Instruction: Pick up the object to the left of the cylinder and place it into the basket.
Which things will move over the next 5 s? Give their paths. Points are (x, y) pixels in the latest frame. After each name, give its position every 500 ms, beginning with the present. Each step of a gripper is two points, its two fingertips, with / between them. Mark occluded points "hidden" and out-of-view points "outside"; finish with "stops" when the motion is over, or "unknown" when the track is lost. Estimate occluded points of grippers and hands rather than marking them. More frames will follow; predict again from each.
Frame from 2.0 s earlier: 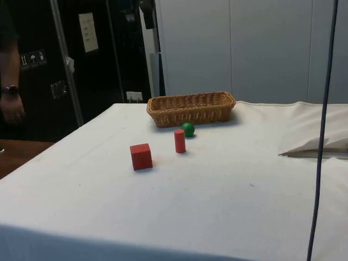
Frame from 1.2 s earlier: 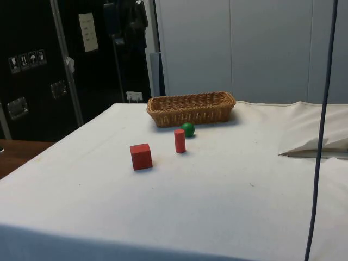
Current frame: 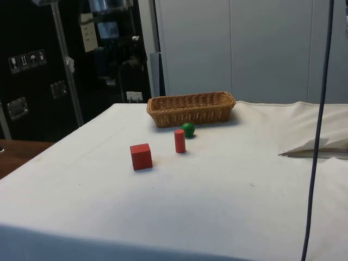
red cube: (141, 157) (141, 157) (141, 157) (141, 157) (141, 157) (141, 157) (141, 157) (141, 156) (141, 153) (140, 147) (138, 136)
black two-finger gripper: (116, 94)/(139, 83) (116, 111)/(141, 98) (116, 130)/(143, 114) (119, 144)/(146, 127) (122, 152)/(151, 134) (126, 157)/(155, 139) (127, 160)/(156, 143) (128, 162)/(153, 147) (131, 160)/(150, 148) (130, 153)/(149, 140) (127, 142)/(146, 129)

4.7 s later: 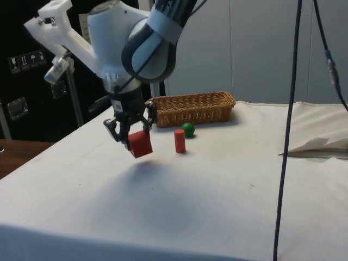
red cube: (140, 144) (136, 131) (135, 117) (141, 107) (148, 99) (155, 92) (163, 87) (170, 83) (176, 80) (181, 84) (187, 87)
black two-finger gripper: (129, 150)/(148, 137) (125, 137)/(144, 124) (124, 123)/(143, 110) (130, 113)/(148, 101) (138, 105)/(155, 92) (146, 98)/(161, 85) (153, 94)/(167, 80) (161, 89)/(173, 75) (166, 86)/(178, 73) (173, 90)/(185, 77) (179, 93)/(191, 81)

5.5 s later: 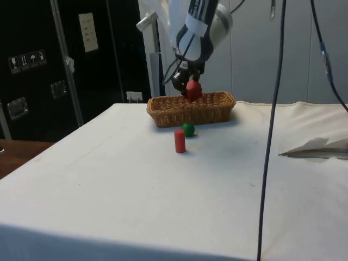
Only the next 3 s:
red cube: (193, 91) (195, 95) (197, 99) (198, 100) (197, 97) (195, 93) (198, 100)
black two-finger gripper: (186, 96)/(197, 85) (187, 100)/(199, 89) (189, 104)/(201, 94) (189, 105)/(202, 95) (188, 102)/(201, 92) (187, 100)/(200, 88) (184, 99)/(201, 86)

